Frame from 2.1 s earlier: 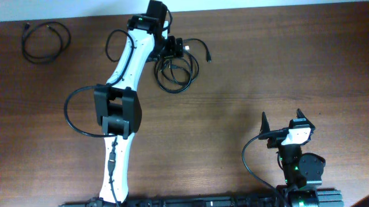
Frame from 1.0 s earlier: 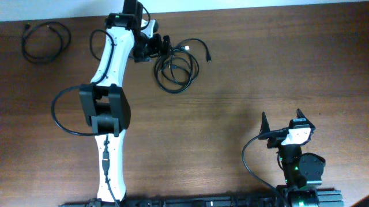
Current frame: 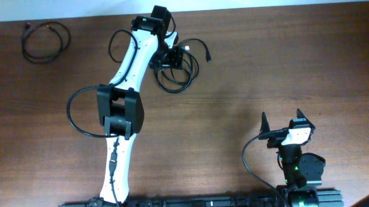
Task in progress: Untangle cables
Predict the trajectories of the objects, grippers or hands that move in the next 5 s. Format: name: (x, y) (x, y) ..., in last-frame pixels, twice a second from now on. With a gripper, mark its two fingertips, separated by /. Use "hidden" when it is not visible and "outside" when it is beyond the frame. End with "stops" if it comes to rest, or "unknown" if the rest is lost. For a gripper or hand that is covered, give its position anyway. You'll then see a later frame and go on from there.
black cable with thick plugs: (180, 66) (180, 66) (181, 58) (182, 37) (183, 30) (177, 44) (175, 47) (175, 44) (172, 42) (170, 42) (161, 39)
black cable with silver USB plug: (176, 70) (176, 70) (178, 63) (183, 46) (180, 45) (168, 64) (164, 72) stops
left gripper: (181, 53)/(179, 68) (178, 62)/(175, 68) (177, 48)/(175, 52) (175, 16)/(173, 18) outside (164, 16)/(161, 19) outside outside (141, 2)/(137, 6) (141, 2)/(137, 6) outside

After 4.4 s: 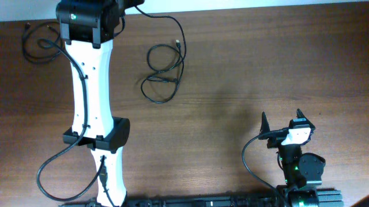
black cable with thick plugs: (172, 42) (163, 40) (154, 37) (126, 40) (95, 52) (70, 61) (43, 89) (27, 105) (23, 100) (21, 98) (21, 102)
left gripper: (141, 2)/(137, 6) outside outside outside outside outside outside outside outside (15, 68)/(13, 72) (10, 96)/(10, 101)

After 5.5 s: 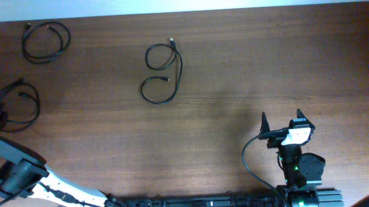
left gripper: (4, 116)/(4, 121) (2, 114)/(1, 120) (2, 111)/(1, 118) (11, 115)/(8, 125) (15, 116)/(12, 130) (13, 113)/(11, 129) outside (98, 2)/(108, 18) (141, 28)/(140, 45) (159, 41)/(156, 58) (151, 37)/(154, 56)

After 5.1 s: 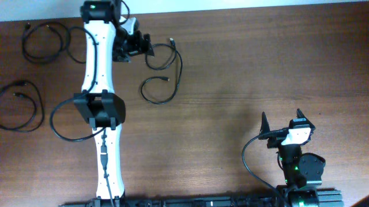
black cable with silver USB plug: (163, 71) (163, 71) (163, 71) (161, 66) (162, 48) (168, 28) (174, 27) (172, 32) stops
left gripper: (148, 35)/(153, 55) (149, 57)/(149, 71) (146, 79)/(141, 87) (144, 68)/(139, 75) (144, 43)/(139, 50) (150, 23)/(146, 30) (162, 16)/(159, 26) (169, 17)/(167, 35) (170, 28)/(168, 45) (173, 30)/(173, 44) (176, 32)/(177, 43)

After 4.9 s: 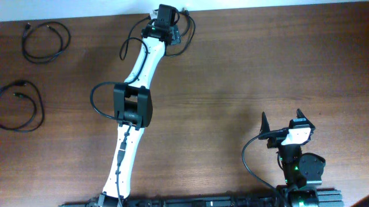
black cable with silver USB plug: (172, 32) (180, 35) (160, 33) (136, 34) (112, 34) (114, 29) (117, 35) stops
left gripper: (176, 31)/(178, 43) (174, 37)/(172, 44) (153, 31)/(150, 38) (118, 31)/(115, 38) (84, 30)/(79, 39) (93, 20)/(88, 28) (98, 10)/(102, 26) (130, 16)/(131, 35) (135, 30)/(131, 46) (127, 34)/(124, 46) (127, 36)/(124, 48)

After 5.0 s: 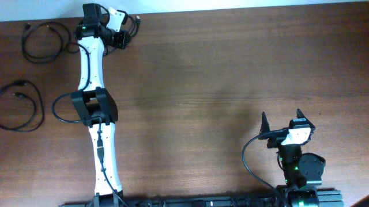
black cable with silver USB plug: (116, 35) (107, 40) (103, 42) stops
left gripper: (127, 36)/(124, 48) (123, 29)/(124, 43) (118, 19)/(123, 35) (116, 11)/(122, 27) (114, 4)/(120, 20) (110, 5)/(114, 25) (114, 32)/(115, 62) (137, 132)/(128, 166) (140, 158)/(131, 197) (120, 127)/(147, 148) (110, 115)/(145, 128)

